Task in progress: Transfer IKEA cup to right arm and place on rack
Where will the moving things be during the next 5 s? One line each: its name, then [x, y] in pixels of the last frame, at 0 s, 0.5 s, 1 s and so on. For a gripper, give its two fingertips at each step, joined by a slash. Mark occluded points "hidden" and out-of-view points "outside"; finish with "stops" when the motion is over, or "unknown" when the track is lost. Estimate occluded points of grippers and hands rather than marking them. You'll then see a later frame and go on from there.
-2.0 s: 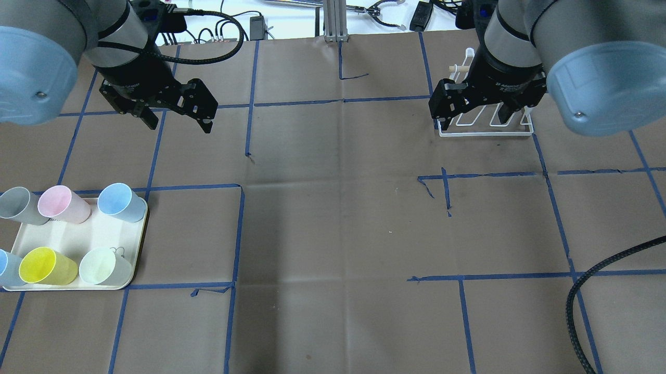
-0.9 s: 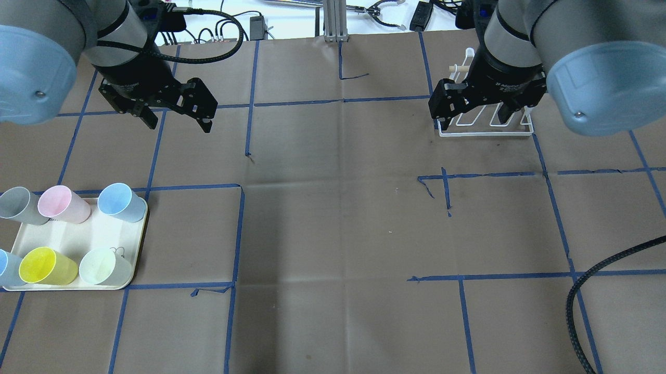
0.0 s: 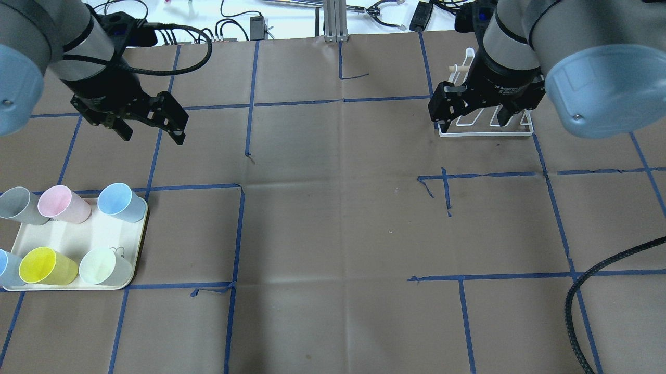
light blue cup: [123, 203] [123, 203] [123, 203] [123, 203] [123, 203] [123, 203] [122, 207] [119, 207] [102, 186] [84, 138] [117, 94]
robot's left gripper: [129, 140]/[177, 143] [73, 168]/[119, 168] [67, 175]/[111, 174] [94, 182]/[133, 181] [114, 199]/[151, 197] [117, 205]/[153, 203] [123, 206]/[147, 205] [130, 204]/[131, 204] [110, 183]/[111, 183] [90, 131]/[91, 131] [120, 88]/[121, 88]
robot's right gripper: [444, 128]/[496, 123] [443, 131]/[496, 125] [443, 131]/[496, 126] [443, 132]/[496, 126] [443, 132]/[496, 126] [443, 132]/[496, 126] [443, 132]/[496, 126] [443, 132]/[496, 126] [436, 128]/[488, 123] [410, 114]/[457, 117] [380, 91]/[423, 104]

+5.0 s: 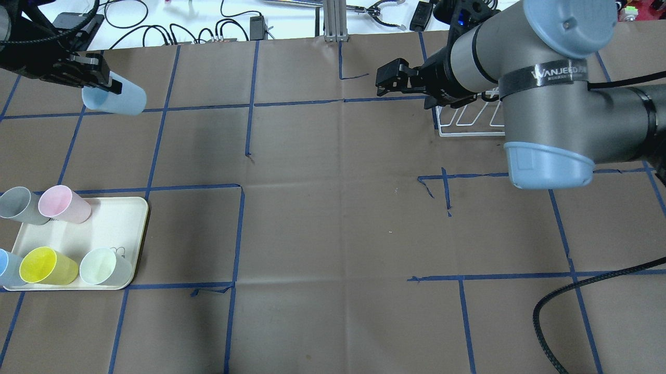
light blue cup: [114, 96] [158, 77] [203, 59] [269, 83] [307, 100] [317, 95] [320, 87] stops
robot's left gripper: [118, 91]/[119, 91] [163, 62]/[164, 62] [222, 65]/[223, 65] [276, 103]/[276, 104] [308, 118]/[309, 119] [318, 106]/[318, 106] stops
robot's right gripper: [382, 92]/[425, 103] [366, 92]/[399, 120] [369, 85]/[387, 125] [368, 68]/[373, 113] [363, 73]/[366, 118] [364, 74]/[368, 119] [363, 74]/[365, 120] [348, 71]/[350, 117] [337, 66]/[339, 111] [328, 63]/[331, 108] [323, 63]/[327, 107]

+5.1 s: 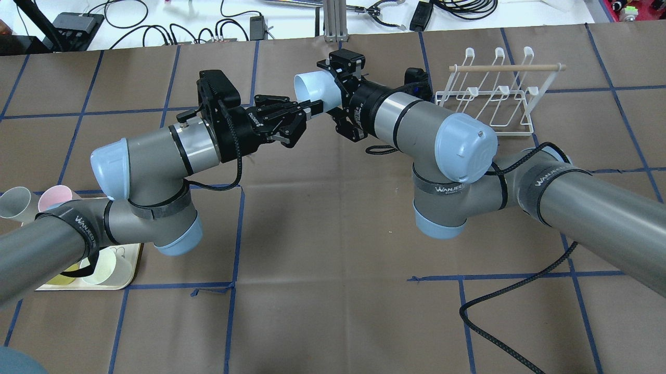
light blue cup: [322, 89] [322, 88] [324, 87] [336, 79] [349, 71] [362, 63] [394, 46] [418, 38] [468, 28] [473, 24] [476, 23]
robot's left gripper: [321, 104]/[322, 104] [321, 103]/[322, 104] [314, 97]/[319, 101] [295, 86]/[318, 102] [271, 79]/[300, 98] [214, 73]/[240, 90] [180, 65]/[209, 67] [182, 74]/[217, 67] [188, 97]/[228, 88] [156, 114]/[205, 105] [150, 125]/[201, 118]
robot's right gripper: [322, 63]/[326, 106] [320, 67]/[323, 100] [320, 67]/[323, 100] [320, 67]/[323, 100] [321, 66]/[324, 98] [354, 45]/[354, 77] [390, 23]/[401, 50] [419, 24]/[445, 30] [451, 18]/[477, 15] [455, 8]/[481, 3] [460, 13]/[485, 9]

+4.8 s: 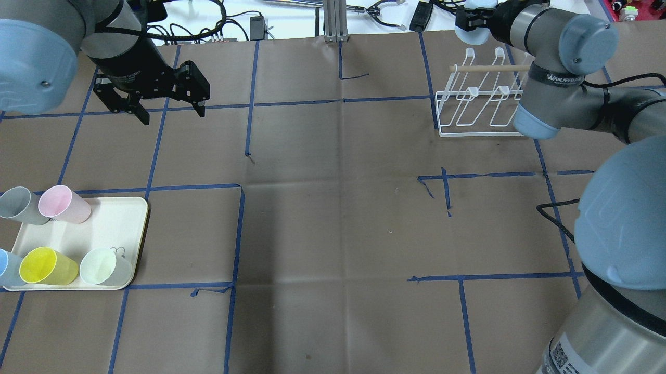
light blue cup: [476, 21] [476, 27] [473, 36] [469, 56] [467, 64] stops
pale greenish-white cup: [106, 267] [106, 267] [106, 267] [106, 267] [106, 267] [106, 267] [106, 267] [106, 267] [105, 268] [93, 261] [74, 234]
robot's left gripper: [150, 121]/[201, 114] [147, 142]/[199, 135] [111, 180]/[163, 174] [59, 232]/[110, 227] [46, 251]/[94, 244] [63, 246]/[106, 238] [88, 262]/[129, 256] [93, 275]/[134, 270] [97, 272]/[131, 268] [110, 263]/[112, 263] [83, 227]/[84, 226]
robot's right gripper: [459, 10]/[484, 5] [459, 20]/[484, 16] [456, 31]/[481, 27] [454, 33]/[485, 28] [452, 31]/[486, 26] [456, 14]/[492, 8] outside [419, 0]/[461, 3] outside/[436, 19] [376, 24]/[393, 67] [374, 29]/[384, 74]

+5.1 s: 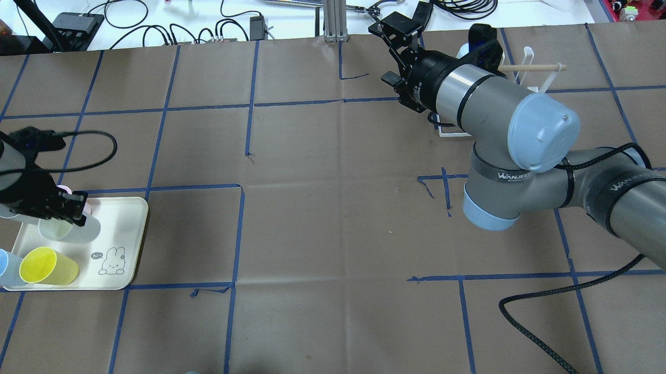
pale greenish-white cup: [70, 226] [52, 143] [102, 68] [154, 37] [208, 36] [263, 69] [301, 87] [312, 84] [314, 74] [324, 75] [333, 79]
robot's left gripper: [76, 211]/[77, 211] [56, 135]/[58, 135] [106, 66]/[107, 66] [158, 38]/[159, 38] [208, 45]/[208, 45] [263, 85]/[264, 86] [300, 103]/[300, 104] [312, 98]/[312, 98] [312, 85]/[312, 85] [323, 88]/[324, 89] [332, 93]/[333, 94]
robot's right gripper: [374, 26]/[384, 71] [376, 22]/[382, 65] [377, 18]/[381, 62] [377, 18]/[381, 63] [377, 18]/[381, 63] [378, 19]/[380, 64] [381, 20]/[378, 67] [382, 32]/[379, 77] [384, 51]/[380, 94] [381, 61]/[378, 104] [372, 57]/[370, 103]

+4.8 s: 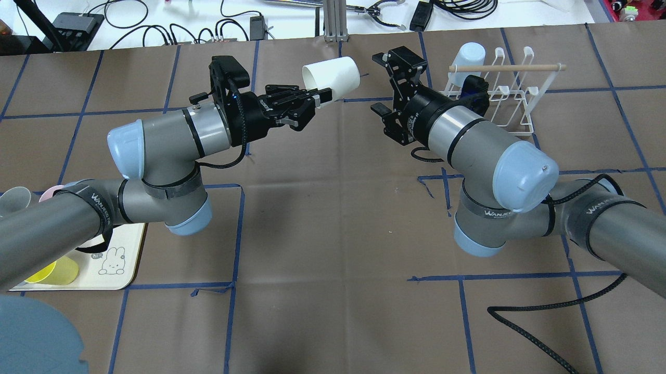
pale greenish-white cup: [332, 79] [334, 79] [335, 79] [335, 80] [335, 80] [335, 80] [335, 80] [334, 78] [334, 78] [334, 78] [344, 70]
robot's left gripper: [330, 92]/[330, 93] [333, 94]/[333, 94] [333, 93]/[333, 93] [333, 93]/[334, 93] [334, 93]/[334, 94] [334, 93]/[334, 93] [334, 92]/[334, 93] [332, 90]/[335, 92] [321, 84]/[339, 95] [300, 81]/[321, 94] [245, 64]/[259, 74]
robot's right gripper: [377, 58]/[375, 103] [359, 59]/[359, 104] [351, 55]/[352, 100] [346, 53]/[348, 97] [341, 51]/[344, 95] [334, 55]/[338, 100] [335, 53]/[338, 90] [335, 54]/[337, 86] [334, 53]/[337, 86] [334, 53]/[337, 85] [354, 37]/[358, 69]

